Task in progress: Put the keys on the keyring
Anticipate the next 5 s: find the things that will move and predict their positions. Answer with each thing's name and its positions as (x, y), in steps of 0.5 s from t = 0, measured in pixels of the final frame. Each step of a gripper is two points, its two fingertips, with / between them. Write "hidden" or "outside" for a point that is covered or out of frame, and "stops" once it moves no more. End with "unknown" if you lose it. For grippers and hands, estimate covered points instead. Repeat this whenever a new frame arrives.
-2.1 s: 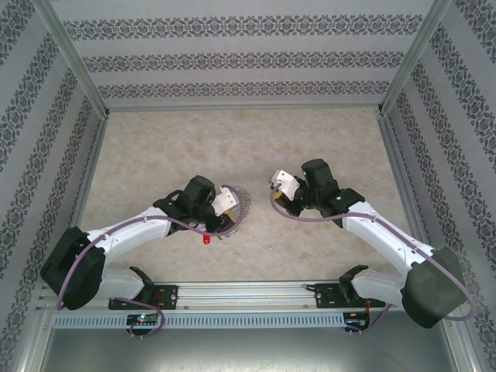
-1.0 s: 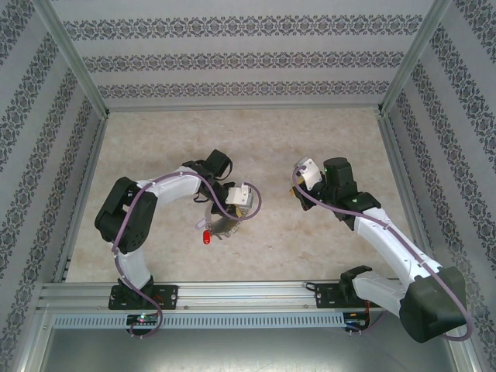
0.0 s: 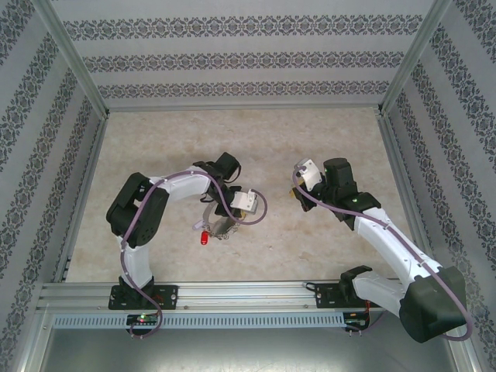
metal keyring plate with attached keys: (222, 215) (226, 216) (231, 222) (235, 227) (238, 226) (241, 222) (244, 218) (254, 221) (268, 229) (280, 235) (279, 234)
key with yellow tag: (292, 192) (283, 197) (275, 204) (275, 206) (273, 208) (268, 213) (263, 218) (274, 208) (296, 189) (315, 174) (322, 175)
robot's left gripper: (243, 215)/(243, 215) (236, 213)/(236, 213) (239, 233)/(239, 234) (245, 235)/(245, 236) (252, 229)/(252, 229) (253, 213)/(253, 214) (253, 207)/(253, 208) (253, 207)/(253, 208) (254, 203)/(254, 206) (271, 195)/(275, 205) (269, 208)/(276, 216)
robot's right gripper: (294, 187)/(294, 187) (290, 188)/(290, 188) (275, 201)/(275, 201) (276, 202)/(276, 202) (275, 205)/(275, 205) (269, 214)/(269, 214) (260, 221)/(260, 221) (258, 216)/(258, 215) (270, 202)/(270, 202) (319, 171)/(319, 171) (327, 171)/(327, 171)

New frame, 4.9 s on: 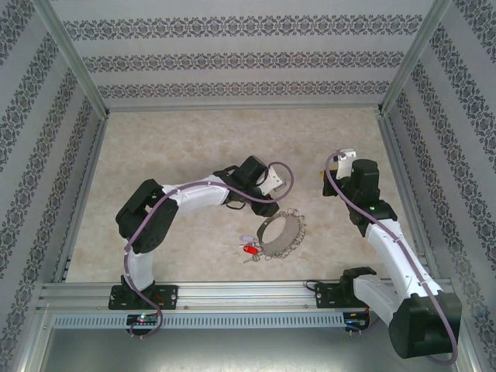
metal keyring plate with attached keys: (280, 235) (277, 232) (263, 225) (251, 219) (250, 217) (248, 215) (247, 215) (246, 215) stops
key with yellow tag: (322, 174) (322, 177) (318, 179) (314, 181) (310, 184) (307, 188) stops
robot's left gripper: (269, 201)/(276, 210) (269, 216)/(277, 226) (253, 209)/(261, 220) (226, 204)/(234, 214) (240, 199)/(247, 207) (260, 220)/(260, 228) (255, 221)/(252, 228) (258, 224)/(256, 231) (254, 200)/(254, 208) (266, 211)/(265, 219) (263, 216)/(262, 223)
robot's right gripper: (327, 171)/(327, 171) (326, 171)/(327, 171) (325, 172)/(325, 172) (319, 174)/(319, 174) (310, 182)/(310, 182) stops

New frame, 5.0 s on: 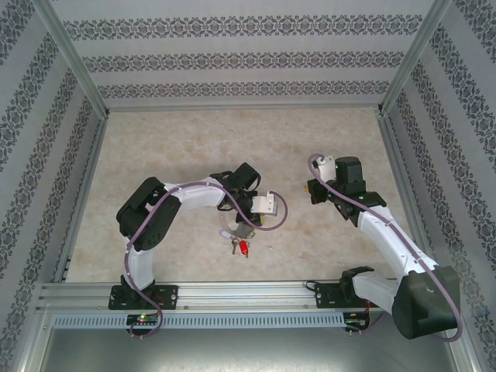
metal keyring plate with attached keys: (243, 216) (243, 216) (244, 215) (243, 213) (239, 210) (231, 208) (234, 210) stops
key with yellow tag: (306, 188) (306, 188) (306, 188) (306, 188) (306, 188) (304, 191) (269, 214) (262, 218) (273, 207) (277, 203) (280, 201)
robot's left gripper: (263, 216)/(262, 223) (258, 214)/(257, 223) (258, 216)/(257, 223) (257, 214)/(257, 218) (255, 214)/(255, 214) (247, 209)/(247, 209) (249, 209)/(249, 209) (248, 211)/(248, 211) (247, 204)/(248, 210) (251, 202)/(252, 208) (251, 213)/(251, 218)
robot's right gripper: (310, 183)/(310, 183) (310, 183)/(310, 183) (310, 183)/(310, 182) (310, 183)/(310, 182) (310, 183)/(310, 183) (307, 185)/(307, 185) (272, 205)/(272, 204) (261, 218)/(261, 218) (275, 202)/(275, 202) (280, 197)/(280, 196) (283, 197)/(283, 197)

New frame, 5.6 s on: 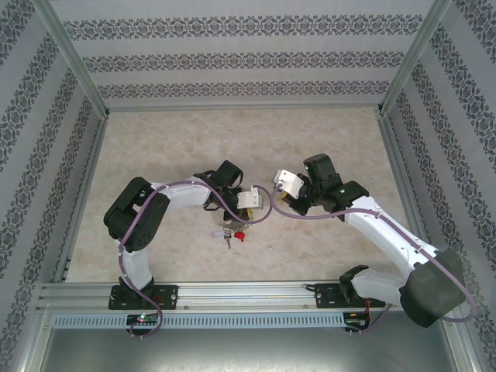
key with yellow tag: (282, 199) (282, 199) (282, 199) (282, 199) (282, 199) (282, 199) (283, 200) (278, 203) (262, 210) (260, 205) (253, 208)
robot's left gripper: (250, 213)/(250, 218) (250, 211)/(250, 215) (247, 207)/(248, 212) (248, 207)/(248, 210) (249, 209)/(249, 210) (251, 209)/(251, 212) (250, 210)/(250, 211) (245, 198)/(245, 199) (239, 202)/(239, 202) (239, 204)/(239, 205) (240, 208)/(240, 209)
robot's right gripper: (284, 195)/(284, 195) (284, 196)/(284, 196) (285, 195)/(285, 195) (285, 195)/(285, 195) (284, 195)/(285, 195) (284, 195)/(285, 195) (285, 196)/(285, 196) (275, 198)/(276, 198) (262, 209)/(262, 209) (260, 201)/(260, 201) (253, 204)/(253, 204)

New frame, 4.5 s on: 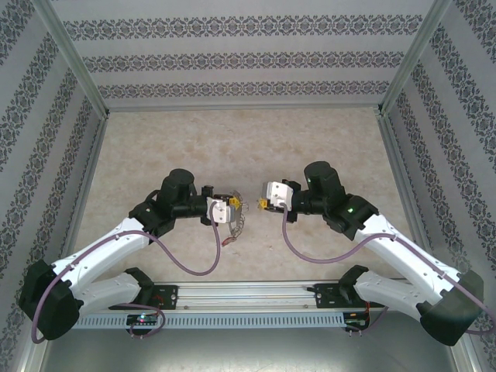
metal keyring plate with attached keys: (234, 213) (241, 212) (242, 209) (244, 204) (245, 200) (247, 197) (248, 194) (249, 192) (249, 191) (255, 194) (255, 195)
key with yellow tag: (260, 205) (253, 208) (251, 210) (248, 206) (249, 200) (251, 194) (252, 189) (253, 187) (255, 182) (265, 176) (275, 177)
robot's left gripper: (239, 204)/(239, 205) (240, 208)/(240, 209) (241, 207)/(241, 208) (244, 202)/(244, 203) (246, 195)/(246, 196) (247, 190)/(247, 190) (251, 189)/(251, 189) (250, 187)/(251, 187) (251, 185)/(251, 185) (255, 187)/(255, 188) (256, 187)/(256, 188)
robot's right gripper: (260, 201)/(261, 201) (253, 204)/(253, 204) (249, 209)/(249, 209) (250, 206)/(250, 205) (250, 197)/(250, 197) (252, 190)/(252, 190) (252, 187)/(252, 186) (253, 182)/(253, 182) (256, 177)/(256, 177) (267, 172)/(267, 172) (278, 170)/(278, 170)

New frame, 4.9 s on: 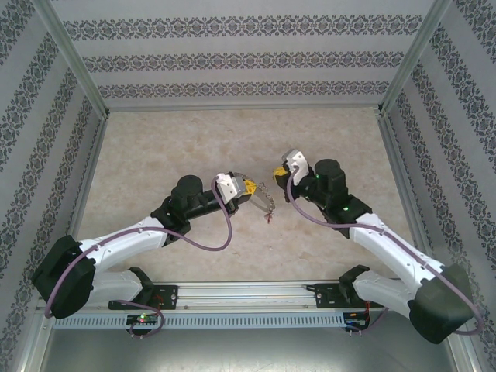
metal keyring plate with attached keys: (256, 194) (254, 202) (253, 210) (228, 207) (221, 215) (220, 217) (221, 214) (226, 215) stops
key with yellow tag: (275, 175) (273, 183) (272, 191) hidden hidden (295, 212) (290, 209) (271, 203) (255, 202) (247, 205) (239, 209)
robot's left gripper: (256, 187)/(256, 187) (255, 194)/(255, 194) (253, 199)/(253, 199) (229, 202)/(229, 203) (220, 205)/(220, 205) (219, 207)/(219, 207) (219, 206)/(220, 206) (222, 209)/(222, 209) (224, 207)/(225, 208) (225, 207)/(225, 208) (226, 203)/(226, 203)
robot's right gripper: (275, 172)/(275, 172) (270, 185)/(270, 185) (269, 190)/(269, 189) (288, 194)/(288, 194) (312, 212)/(312, 212) (294, 210)/(294, 210) (278, 203)/(278, 202) (274, 198)/(276, 191) (240, 205)/(241, 193) (234, 215)/(234, 204) (230, 213)/(230, 213)

